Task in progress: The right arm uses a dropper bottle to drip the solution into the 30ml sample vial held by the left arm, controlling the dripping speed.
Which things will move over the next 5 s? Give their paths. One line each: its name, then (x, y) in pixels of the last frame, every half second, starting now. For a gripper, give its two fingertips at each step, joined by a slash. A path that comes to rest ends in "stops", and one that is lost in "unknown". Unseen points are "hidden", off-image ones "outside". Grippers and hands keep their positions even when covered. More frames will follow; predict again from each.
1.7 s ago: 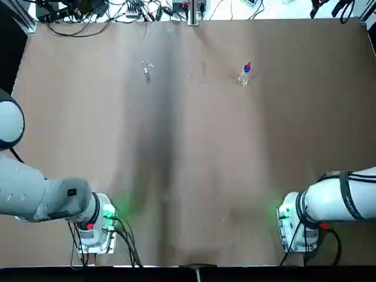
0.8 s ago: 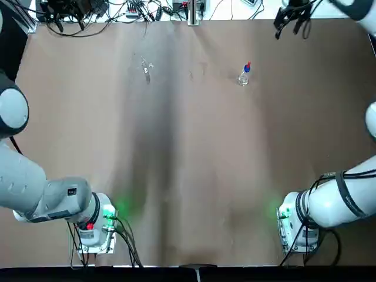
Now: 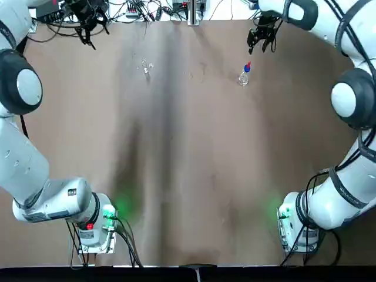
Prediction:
left gripper: (95, 49)/(109, 34) (117, 58)/(124, 42) (123, 63)/(127, 47) (128, 67)/(130, 52) (132, 70)/(133, 56) (133, 69)/(133, 55) (136, 72)/(136, 58) (140, 75)/(140, 62) (143, 77)/(143, 64) (145, 75)/(145, 63) (147, 73)/(147, 62)
right gripper: (250, 54)/(263, 52) (246, 62)/(257, 61) (246, 64)/(255, 63) stops

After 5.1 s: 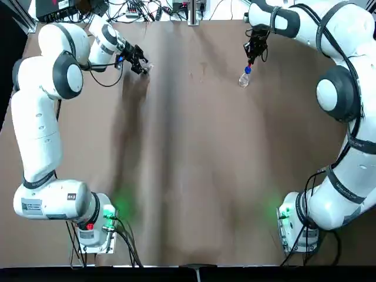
clear glass sample vial: (145, 68) (145, 68) (145, 68) (145, 68) (146, 68) (153, 66) (164, 61) (182, 64) (195, 67) (201, 68) (202, 68)
dropper with red bulb: (249, 66) (249, 66) (249, 66) (250, 64) (252, 61) (253, 60) (254, 58) (253, 56) (246, 55) (239, 54) (231, 50)
left gripper: (147, 73)/(147, 62) (147, 73)/(147, 62) (146, 72)/(146, 63) (147, 72)/(147, 64) (147, 72)/(147, 65) (154, 69)/(155, 63) (166, 65)/(167, 59) (183, 68)/(184, 62) (196, 72)/(196, 65) (202, 73)/(202, 66) (203, 73)/(203, 66)
right gripper: (248, 64)/(252, 64) (248, 64)/(252, 64) (248, 64)/(252, 64) (250, 62)/(254, 62) (251, 59)/(255, 59) (252, 57)/(256, 57) (253, 55)/(257, 55) (253, 52)/(257, 53) (247, 51)/(251, 52) (240, 49)/(244, 51) (232, 45)/(236, 47)

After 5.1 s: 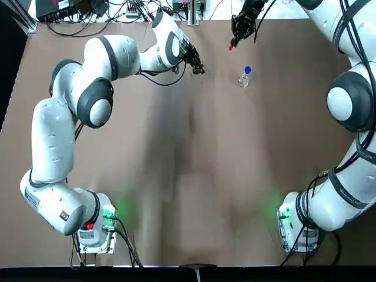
clear glass sample vial: (202, 68) (203, 68) (203, 68) (203, 68) (203, 67) (203, 67) (203, 67) (203, 67) (202, 66) (194, 61) (181, 57)
dropper with red bulb: (230, 49) (222, 44) (215, 41) (213, 44) (213, 45) (213, 47) (212, 49) (212, 49) (214, 45) (225, 42) (239, 43)
left gripper: (203, 73)/(203, 66) (204, 72)/(204, 66) (204, 72)/(204, 66) (204, 72)/(204, 65) (204, 72)/(204, 65) (204, 72)/(204, 65) (204, 72)/(204, 65) (204, 72)/(204, 65) (203, 70)/(203, 64) (196, 65)/(196, 59) (182, 61)/(182, 54)
right gripper: (231, 45)/(235, 46) (223, 40)/(227, 42) (216, 36)/(220, 39) (214, 39)/(218, 42) (214, 41)/(218, 43) (214, 43)/(217, 46) (213, 45)/(217, 48) (214, 45)/(217, 47) (216, 41)/(219, 43) (226, 38)/(230, 40) (239, 38)/(243, 40)

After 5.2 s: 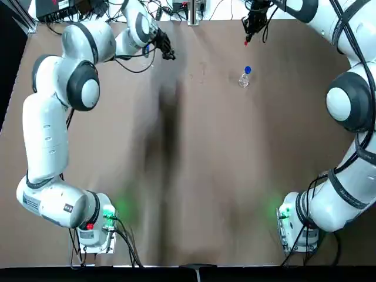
clear glass sample vial: (173, 55) (148, 54) (135, 58) (132, 64) (133, 69) stops
dropper with red bulb: (246, 44) (252, 45) (253, 50) (252, 54) (251, 57) (250, 59) (249, 60) (248, 64) (248, 69) stops
left gripper: (175, 59)/(174, 52) (150, 58)/(151, 52) (136, 62)/(137, 55) (133, 68)/(135, 60) (134, 73)/(136, 63) (132, 74)/(134, 60) (119, 66)/(122, 50) (101, 51)/(111, 37) (89, 37)/(105, 26) (82, 26)/(100, 16) (79, 23)/(97, 16)
right gripper: (246, 40)/(250, 42) (252, 41)/(256, 42) (252, 47)/(256, 48) (251, 51)/(255, 51) (250, 54)/(254, 55) (250, 56)/(253, 56) (248, 57)/(252, 57) (248, 58)/(253, 58) (247, 59)/(255, 58) (245, 56)/(259, 53) (262, 41)/(280, 35)

